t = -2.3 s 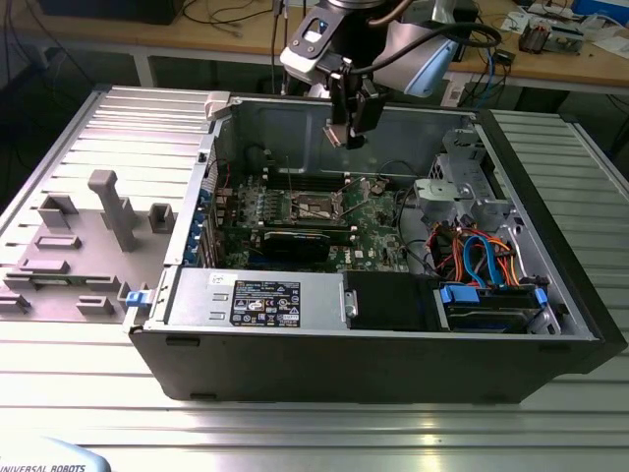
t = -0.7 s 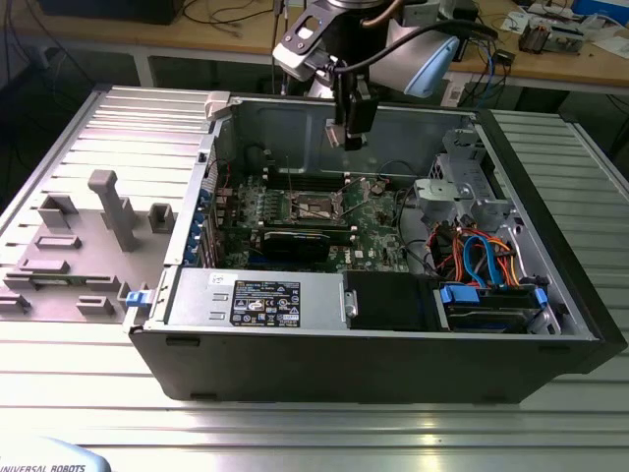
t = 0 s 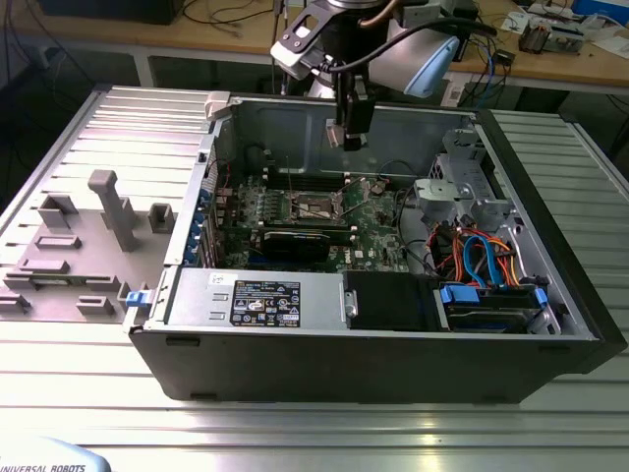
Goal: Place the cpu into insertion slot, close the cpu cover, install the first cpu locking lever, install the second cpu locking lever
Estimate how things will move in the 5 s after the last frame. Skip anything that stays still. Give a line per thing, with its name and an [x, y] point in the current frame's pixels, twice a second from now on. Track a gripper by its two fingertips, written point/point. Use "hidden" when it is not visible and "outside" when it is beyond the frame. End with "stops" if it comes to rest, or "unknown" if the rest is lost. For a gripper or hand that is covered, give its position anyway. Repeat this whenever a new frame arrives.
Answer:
silver CPU chip: [346, 136] [347, 136] [347, 137] [346, 138] [346, 139] [345, 140] [344, 140] [344, 141] [342, 142] [341, 144] [338, 146]
gripper: [350, 147]/[344, 128] [349, 148]/[345, 128] [349, 148]/[345, 129] [348, 149]/[344, 130] [347, 150]/[343, 131] [346, 151]/[343, 132] [346, 152]/[342, 133] [346, 153]/[342, 133] [345, 153]/[342, 134] [345, 153]/[342, 134] [339, 157]/[336, 138]

